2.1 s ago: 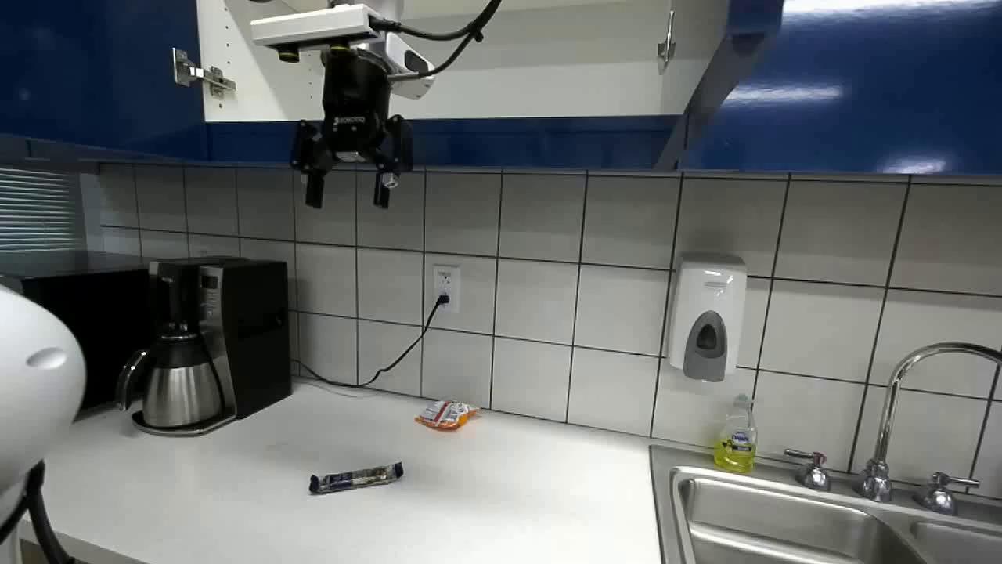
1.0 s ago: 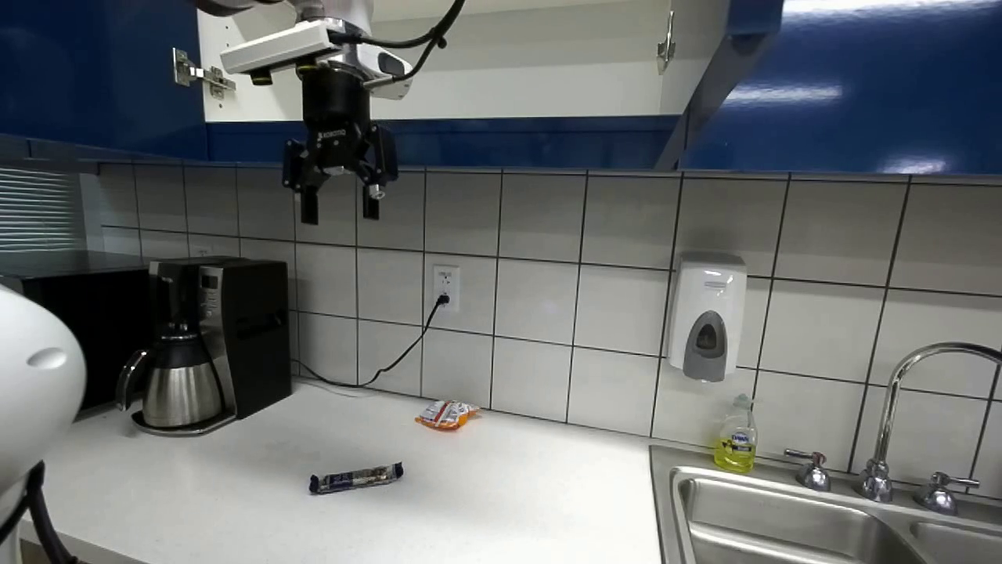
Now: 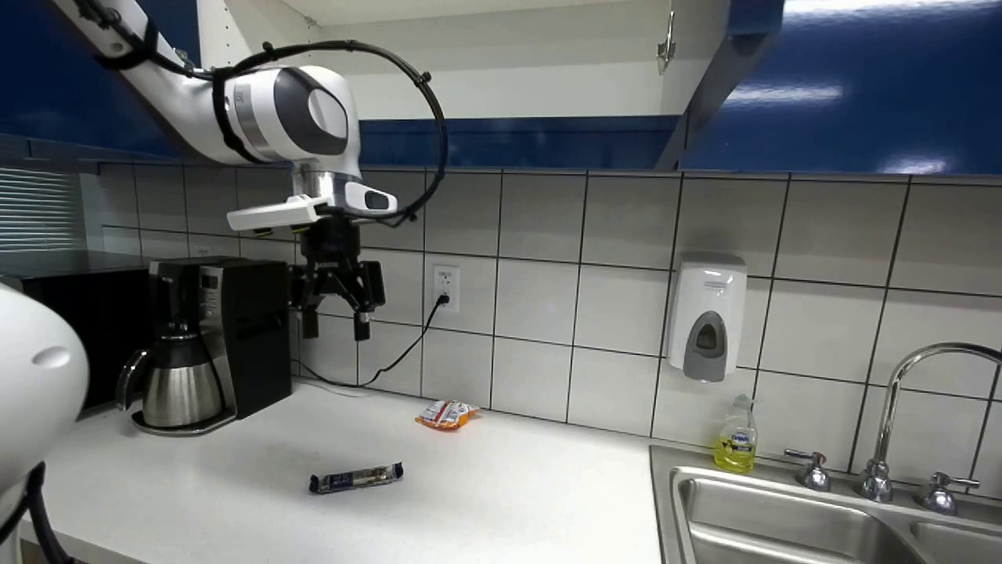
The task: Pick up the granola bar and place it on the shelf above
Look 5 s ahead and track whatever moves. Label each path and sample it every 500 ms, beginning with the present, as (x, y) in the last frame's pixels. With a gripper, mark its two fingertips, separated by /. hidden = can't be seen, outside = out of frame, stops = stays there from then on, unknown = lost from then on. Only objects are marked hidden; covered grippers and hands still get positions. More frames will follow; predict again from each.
gripper: (364, 339)/(314, 338) (375, 392)/(329, 387) (385, 432)/(342, 425) (397, 446)/(357, 439) (390, 453)/(350, 448) (390, 453)/(351, 448) (390, 453)/(350, 449) (382, 453)/(345, 446) (375, 455)/(350, 444) (369, 467)/(351, 453) (365, 477)/(350, 462)

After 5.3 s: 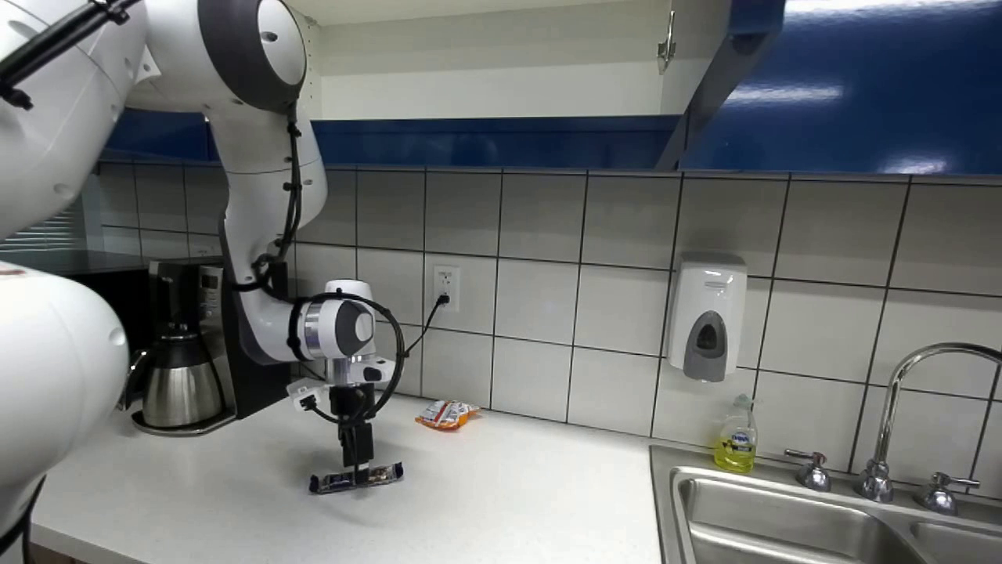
dark wrapped granola bar: (357, 478) (357, 478) (357, 478) (357, 481) (357, 480) (359, 475) (360, 455) (358, 438) (339, 432) (317, 427) (291, 416)
gripper: (364, 482)/(349, 467) (363, 487)/(349, 471) (363, 490)/(350, 475) (360, 490)/(352, 481) (358, 488)/(353, 482) (360, 482)/(355, 476) (365, 454)/(359, 449) (362, 445)/(354, 441) (342, 439)/(329, 438) (326, 432)/(311, 431) (297, 424)/(280, 424)

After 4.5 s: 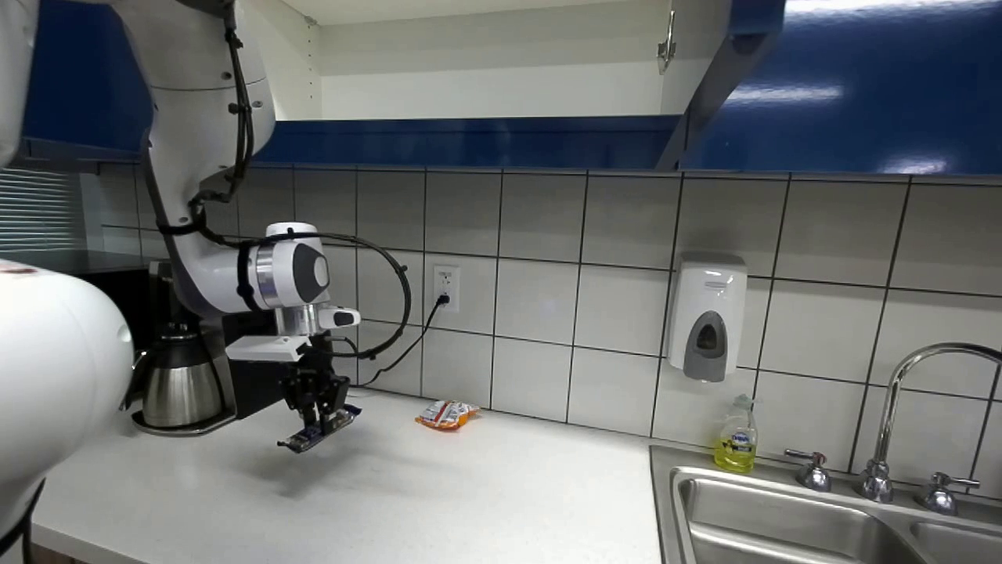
dark wrapped granola bar: (319, 428) (292, 417) (280, 394) (277, 352) (277, 306) (271, 256) (260, 214) (244, 180) (250, 146) (261, 108) (274, 86)
gripper: (328, 433)/(313, 432) (299, 425)/(282, 425) (290, 399)/(273, 399) (287, 357)/(271, 358) (286, 308)/(270, 309) (281, 258)/(266, 260) (271, 216)/(255, 219) (256, 182)/(241, 187) (257, 148)/(242, 153) (268, 110)/(254, 115) (281, 84)/(268, 89)

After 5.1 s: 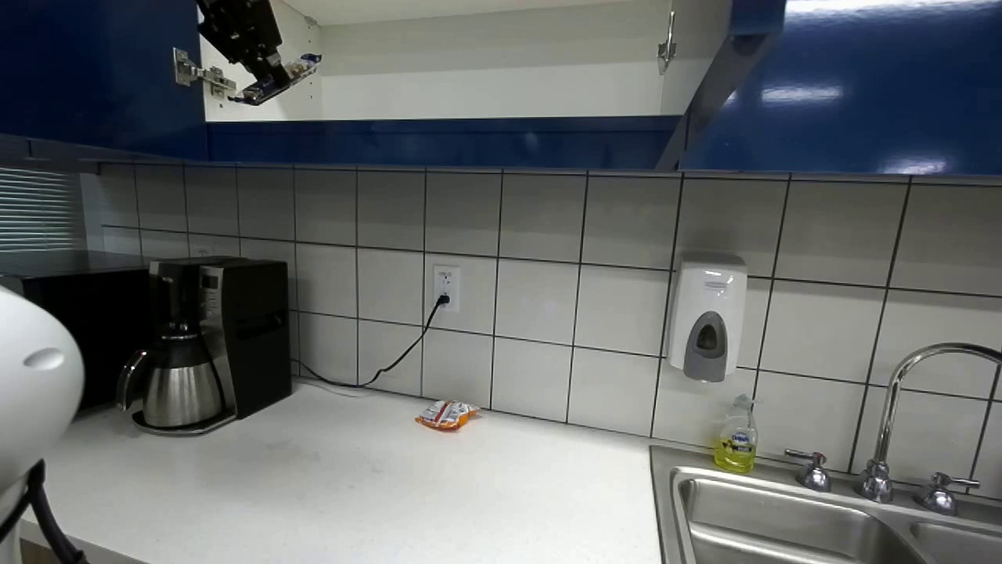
dark wrapped granola bar: (277, 80) (301, 84) (329, 92) (335, 103) (342, 113) stops
gripper: (287, 83)/(273, 87) (311, 86)/(298, 90) (338, 96)/(325, 98) (357, 104)/(345, 106) (365, 111)/(354, 113) (380, 111)/(354, 116) (380, 106)/(350, 111) (366, 103)/(334, 110) (350, 95)/(318, 102) (328, 103)/(294, 110) (318, 148)/(282, 154)

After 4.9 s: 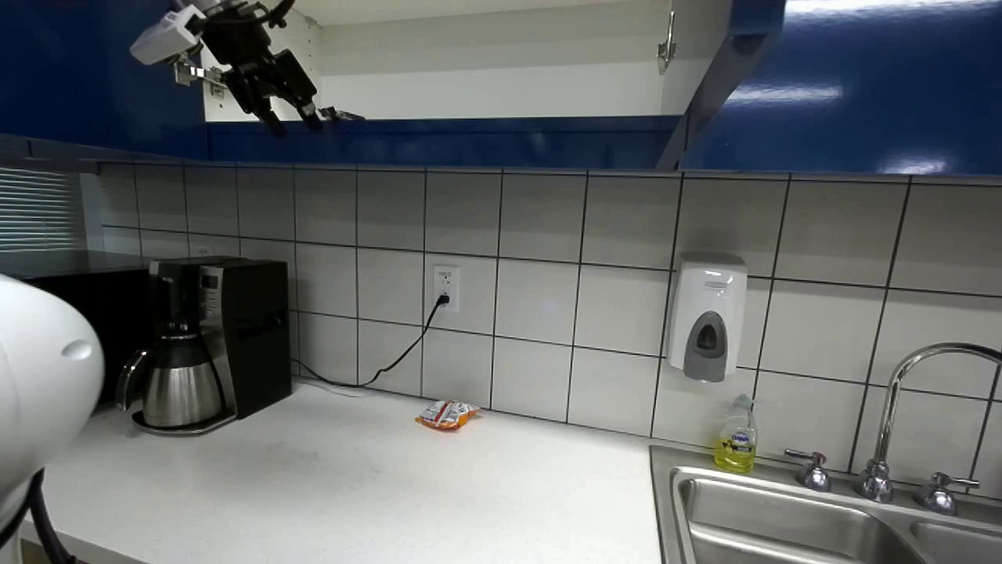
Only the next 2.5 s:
gripper: (319, 131)/(284, 138) (315, 206)/(278, 209) (305, 279)/(262, 281) (304, 344)/(258, 345) (302, 385)/(251, 386) (301, 399)/(248, 401)

